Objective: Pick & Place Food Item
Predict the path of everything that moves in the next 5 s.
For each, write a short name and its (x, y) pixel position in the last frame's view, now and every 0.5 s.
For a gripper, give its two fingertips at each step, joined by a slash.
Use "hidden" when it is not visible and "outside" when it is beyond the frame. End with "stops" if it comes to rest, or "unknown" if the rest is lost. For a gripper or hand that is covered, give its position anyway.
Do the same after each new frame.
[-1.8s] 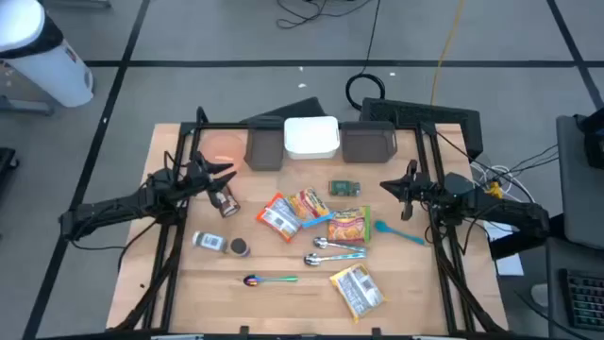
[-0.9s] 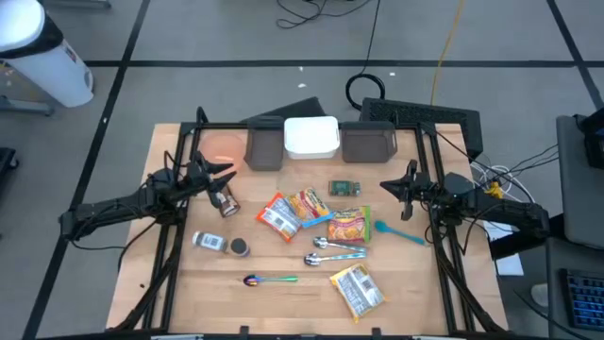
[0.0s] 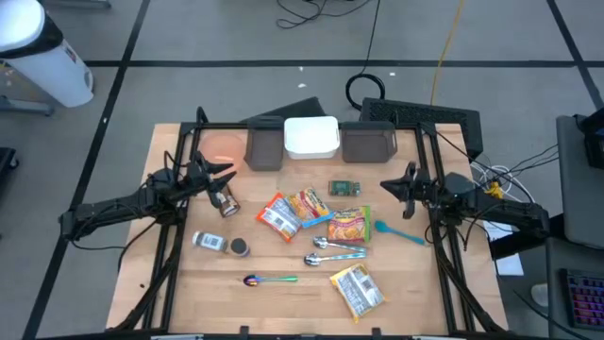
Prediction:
robot's left gripper: (235, 166)/(238, 173) (235, 166)/(238, 173) (235, 166)/(238, 173) (231, 163)/(229, 167) (208, 140)/(205, 143) (204, 145)/(207, 150) (251, 163)/(254, 169) (278, 177)/(284, 185) (295, 178)/(301, 182) (295, 201)/(301, 203) (294, 204)/(300, 211)
robot's right gripper: (380, 184)/(380, 183) (390, 184)/(390, 184) (355, 146)/(355, 145) (323, 144)/(323, 144) (323, 142)/(324, 141) (325, 139)/(325, 139) (324, 141)/(324, 141) (319, 163)/(320, 154) (333, 179)/(328, 167) (350, 209)/(346, 195) (333, 188)/(334, 172)

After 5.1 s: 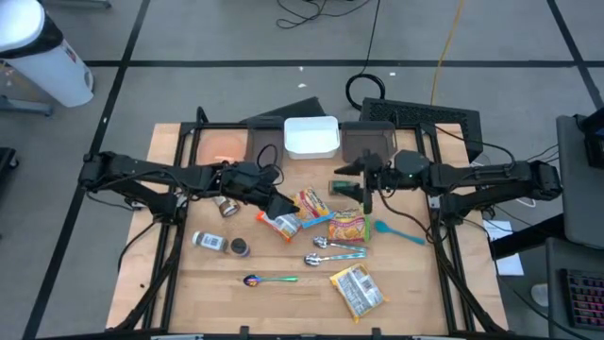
green spice jar: (344, 188) (344, 188) (344, 188) (344, 188) (345, 188) (346, 187) (346, 187) (346, 187) (347, 185) (343, 171) (330, 160)
robot's left gripper: (295, 204)/(300, 211) (295, 178)/(299, 188) (298, 166)/(301, 180) (299, 166)/(302, 179) (298, 166)/(302, 178) (298, 166)/(302, 178) (298, 166)/(302, 178) (296, 169)/(300, 181) (296, 169)/(300, 181) (295, 168)/(300, 179) (297, 162)/(301, 174)
robot's right gripper: (333, 187)/(334, 173) (335, 184)/(338, 171) (343, 187)/(347, 174) (345, 195)/(347, 181) (353, 197)/(355, 183) (358, 194)/(359, 180) (358, 196)/(358, 182) (357, 195)/(357, 183) (357, 194)/(358, 183) (353, 181)/(355, 170) (339, 169)/(341, 157)

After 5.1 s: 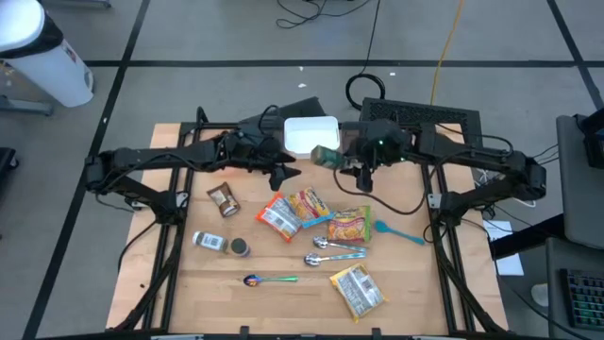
green spice jar: (327, 159) (324, 167) (323, 173) (320, 176) (320, 176) (321, 174) (321, 174) (316, 166) (298, 132) (293, 136) (299, 151)
robot's left gripper: (296, 159)/(301, 171) (297, 144)/(301, 160) (316, 161)/(317, 179) (317, 162)/(317, 180) (315, 170)/(316, 187) (316, 166)/(317, 183) (314, 168)/(315, 181) (313, 164)/(313, 177) (287, 120)/(290, 131) (287, 137)/(287, 147) (295, 153)/(293, 160)
robot's right gripper: (340, 172)/(341, 159) (336, 181)/(337, 169) (336, 184)/(336, 172) (331, 188)/(330, 175) (329, 186)/(328, 173) (332, 185)/(332, 172) (331, 185)/(331, 172) (331, 185)/(331, 166) (348, 155)/(353, 136) (337, 156)/(342, 140) (335, 163)/(337, 154)

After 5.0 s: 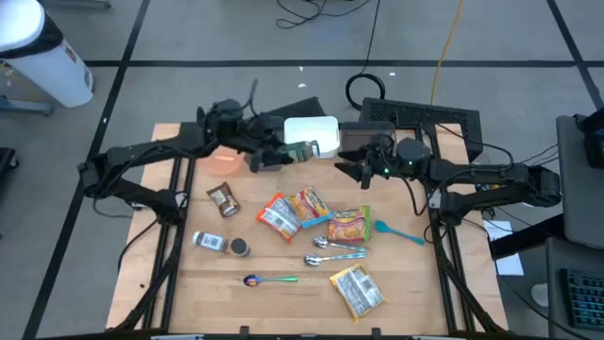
green spice jar: (299, 152) (286, 134) (293, 122) (306, 123) (319, 125) (326, 126) (326, 127) (325, 129) (335, 141) (337, 148) (325, 152)
robot's left gripper: (295, 152)/(292, 159) (286, 137)/(282, 144) (294, 126)/(291, 132) (319, 127)/(316, 134) (322, 129)/(320, 135) (323, 131)/(322, 138) (323, 133)/(322, 139) (324, 135)/(321, 143) (328, 147)/(324, 155) (327, 134)/(324, 149) (320, 129)/(319, 146)
robot's right gripper: (335, 163)/(337, 154) (333, 141)/(335, 135) (319, 136)/(323, 130) (323, 128)/(324, 120) (326, 130)/(325, 121) (324, 132)/(323, 123) (323, 131)/(323, 125) (322, 133)/(322, 127) (334, 145)/(335, 137) (334, 153)/(337, 143) (324, 159)/(324, 148)

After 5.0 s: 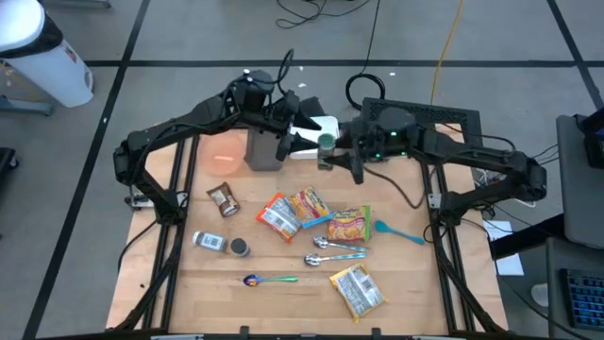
green spice jar: (326, 152) (319, 157) (318, 156) (318, 156) (319, 157) (319, 158) (319, 158) (318, 154) (297, 135) (271, 119) (269, 137)
robot's left gripper: (320, 129)/(319, 147) (315, 133)/(314, 151) (323, 143)/(321, 160) (323, 141)/(321, 158) (322, 141)/(321, 157) (322, 143)/(321, 156) (323, 146)/(321, 158) (322, 139)/(321, 152) (304, 117)/(304, 128) (267, 103)/(271, 112) (269, 126)/(273, 133)
robot's right gripper: (324, 158)/(325, 147) (318, 162)/(318, 151) (317, 161)/(318, 150) (318, 163)/(318, 152) (318, 163)/(318, 152) (318, 163)/(318, 152) (318, 164)/(318, 153) (317, 162)/(318, 147) (321, 153)/(323, 137) (328, 139)/(331, 124) (327, 147)/(331, 135)

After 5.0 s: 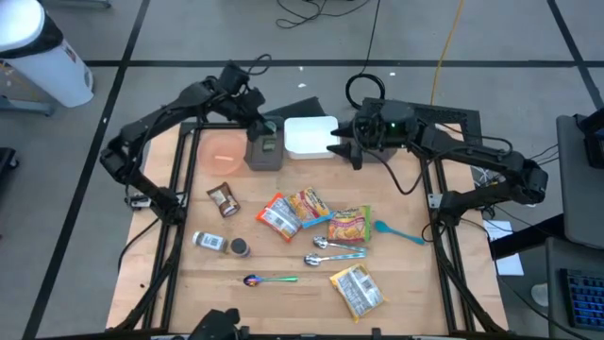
green spice jar: (269, 137) (266, 136) (257, 138) (253, 135) (254, 136) (256, 139) (257, 141) stops
robot's left gripper: (269, 126)/(273, 133) (262, 120)/(266, 127) (251, 127)/(257, 132) (245, 126)/(255, 129) (248, 128)/(259, 128) (249, 122)/(261, 122) (245, 119)/(257, 119) (248, 119)/(259, 119) stops
robot's right gripper: (327, 147)/(331, 135) (325, 149)/(329, 138) (327, 133)/(332, 125) (326, 136)/(331, 127) (329, 130)/(335, 120) stops

